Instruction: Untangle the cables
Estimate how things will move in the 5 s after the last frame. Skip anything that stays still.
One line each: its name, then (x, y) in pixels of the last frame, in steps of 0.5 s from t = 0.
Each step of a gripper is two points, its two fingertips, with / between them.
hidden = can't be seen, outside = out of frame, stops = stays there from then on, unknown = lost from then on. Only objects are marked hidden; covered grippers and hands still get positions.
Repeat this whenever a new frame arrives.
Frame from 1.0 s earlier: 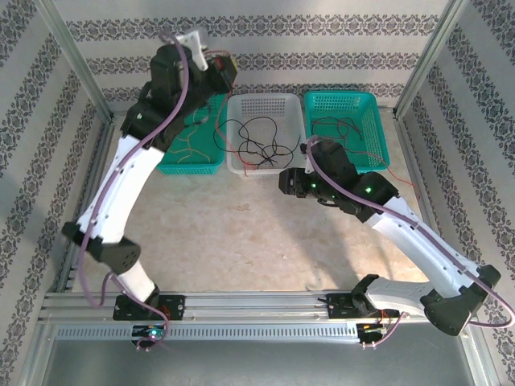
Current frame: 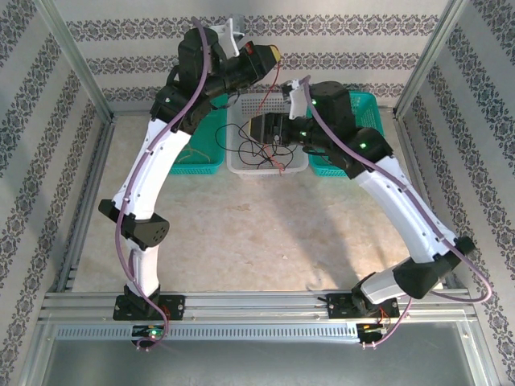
thin red cable: (268, 121) (264, 117) (268, 116) (301, 125) (334, 133) (335, 139) stops
robot's left gripper: (276, 55)/(276, 55) (271, 46)/(271, 46) (264, 44)/(264, 44) (220, 100)/(233, 89) (200, 129)/(212, 120) (207, 154)/(217, 148) (209, 159)/(220, 151) (181, 130)/(207, 119) (147, 201)/(176, 195) (140, 185)/(168, 181) (146, 179)/(174, 177)
robot's right gripper: (250, 125)/(268, 125) (252, 138)/(262, 138) (252, 138)/(253, 138) (308, 82)/(309, 82) (348, 89)/(348, 89) (334, 116)/(355, 127) (326, 127)/(351, 138) (318, 152)/(347, 158) (342, 181)/(372, 188) (343, 173)/(371, 177) (336, 175)/(363, 177)

